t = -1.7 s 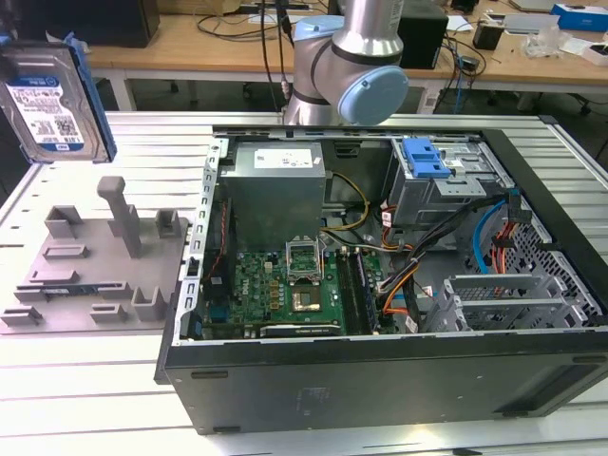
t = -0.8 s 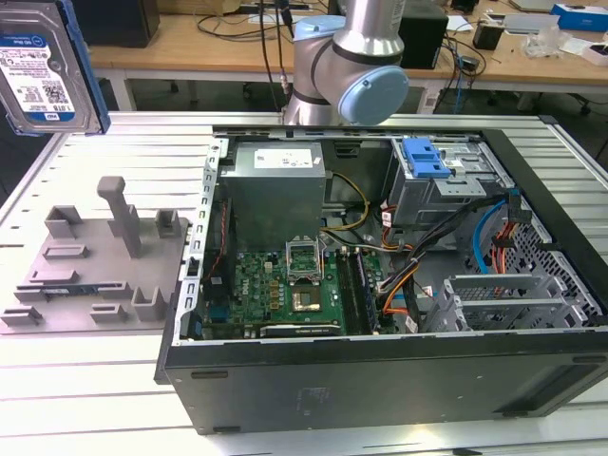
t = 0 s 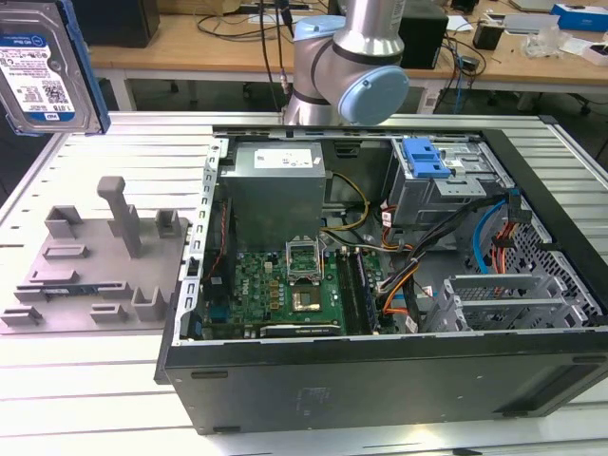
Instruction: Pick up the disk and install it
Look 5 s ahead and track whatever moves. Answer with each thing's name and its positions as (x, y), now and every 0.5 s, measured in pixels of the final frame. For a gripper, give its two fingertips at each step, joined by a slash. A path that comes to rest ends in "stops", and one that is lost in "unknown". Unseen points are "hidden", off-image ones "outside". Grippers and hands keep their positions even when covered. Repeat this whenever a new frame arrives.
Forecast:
hard disk in blue caddy: (36, 68) (59, 77) (82, 85) (105, 93) (128, 100) (147, 107) (171, 117) (191, 125) (224, 136) (257, 148) (291, 162)
gripper: outside (10, 36)/outside (44, 49)/(33, 60) (75, 56)/(64, 68) (91, 61)/(82, 73) (118, 69)/(110, 82) (141, 77)/(133, 91) (166, 86)/(160, 101) (196, 97)/(192, 113) (226, 108)/(224, 126) (255, 119)/(254, 137)

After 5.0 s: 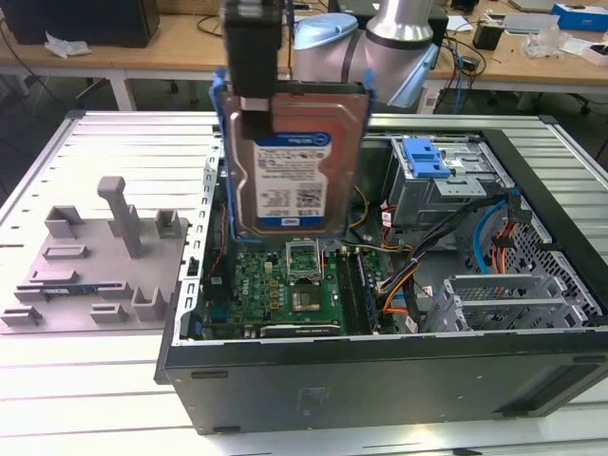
hard disk in blue caddy: (291, 162) (308, 166) (325, 171) (342, 176) (359, 181) (362, 182) (364, 183) (374, 187) (385, 188) (396, 187) (408, 186)
gripper: (255, 119)/(254, 137) (294, 132)/(296, 152) (324, 138)/(328, 159) (325, 138)/(329, 159) (325, 138)/(329, 159) (325, 138)/(329, 159) (325, 138)/(330, 159) (340, 144)/(345, 165) (341, 142)/(345, 163) (343, 142)/(347, 164) (372, 142)/(378, 163)

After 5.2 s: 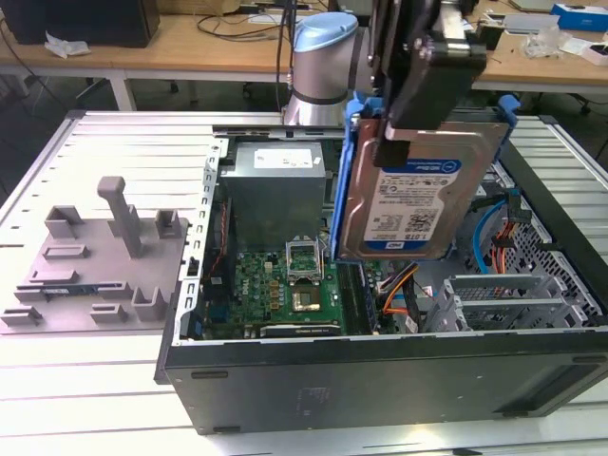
hard disk in blue caddy: (415, 186) (426, 185) (453, 186) (471, 187) (476, 188) (487, 189) (506, 190) (526, 191) (540, 193) (549, 195) (556, 198)
gripper: (382, 142)/(389, 163) (391, 142)/(400, 163) (423, 143)/(435, 164) (443, 145)/(456, 167) (446, 146)/(459, 167) (450, 146)/(464, 168) (476, 147)/(492, 168) (505, 148)/(522, 169) (514, 150)/(531, 171) (523, 153)/(541, 174) (533, 155)/(551, 177)

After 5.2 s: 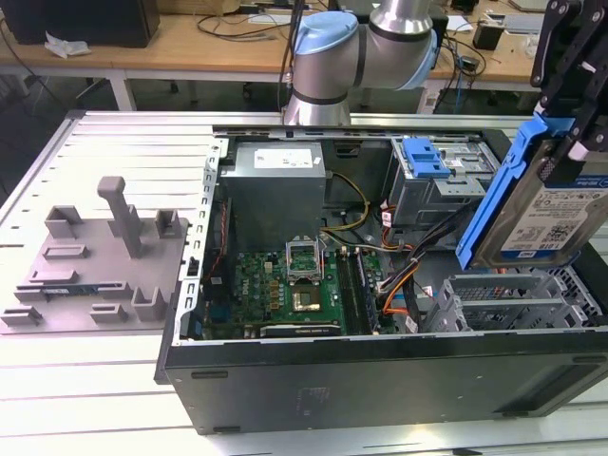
hard disk in blue caddy: (560, 199) (563, 199) (563, 200) (561, 201) (560, 204) (559, 207) (557, 210) (555, 213) (554, 216) (553, 218) (552, 221)
gripper: (537, 156)/(554, 178) (540, 157)/(557, 179) (538, 157)/(555, 179) (537, 158)/(554, 180) (536, 161)/(553, 184) (535, 165)/(551, 187) (533, 168)/(550, 190) (532, 171)/(548, 193) (531, 174)/(547, 196) (530, 178)/(546, 200) (529, 181)/(545, 204)

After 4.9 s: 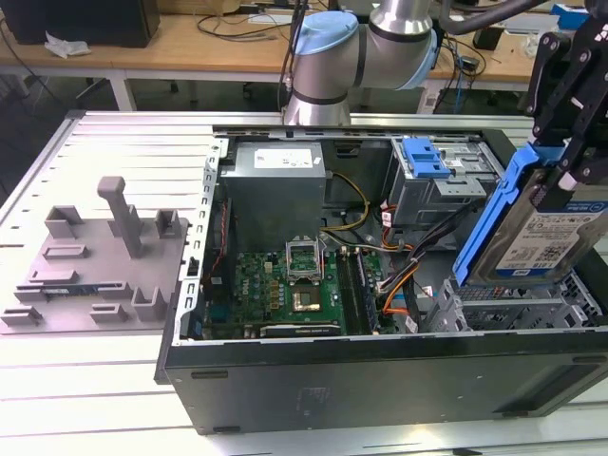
hard disk in blue caddy: (552, 220) (551, 225) (549, 228) (547, 231) (544, 237) (540, 243) (535, 249) (528, 261) (514, 280) (500, 300) (489, 315)
gripper: (529, 180)/(545, 203) (530, 185)/(545, 207) (527, 189)/(543, 212) (525, 193)/(541, 215) (522, 198)/(537, 221) (518, 205)/(532, 228) (513, 213)/(527, 235) (510, 219)/(523, 241) (506, 226)/(519, 248) (501, 228)/(517, 257) (499, 227)/(518, 262)

